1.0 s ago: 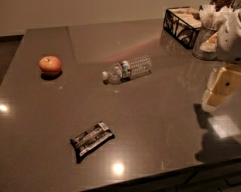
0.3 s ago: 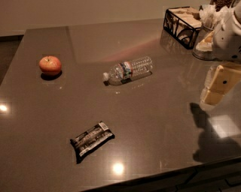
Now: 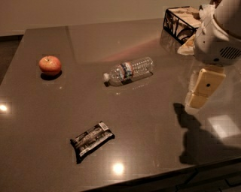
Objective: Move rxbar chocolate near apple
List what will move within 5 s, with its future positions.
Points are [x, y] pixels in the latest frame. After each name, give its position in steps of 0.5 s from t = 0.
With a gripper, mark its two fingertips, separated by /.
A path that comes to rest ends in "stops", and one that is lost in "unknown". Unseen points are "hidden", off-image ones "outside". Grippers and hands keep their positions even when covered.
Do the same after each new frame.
black chocolate RXBAR: [92, 140] [92, 140] [92, 140] [92, 140] [92, 140] [92, 140] [92, 140] [91, 128] [86, 117] [77, 100] [74, 87]
robot gripper: [191, 112]/[178, 52] [160, 131]/[140, 69] [139, 150]/[112, 86] [119, 164]/[89, 103] [107, 169]/[76, 112] [100, 165]/[76, 118] [96, 152]/[86, 127] [94, 138]/[87, 121] [88, 125]/[84, 112] [78, 108]/[76, 95] [73, 94]/[73, 82]

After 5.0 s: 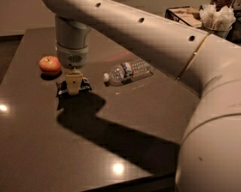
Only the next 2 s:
black chocolate RXBAR: [74, 87] [75, 80] [74, 76] stops
robot gripper: [73, 94]/[73, 82] [74, 88]/[74, 76] [73, 84]/[73, 72] stops

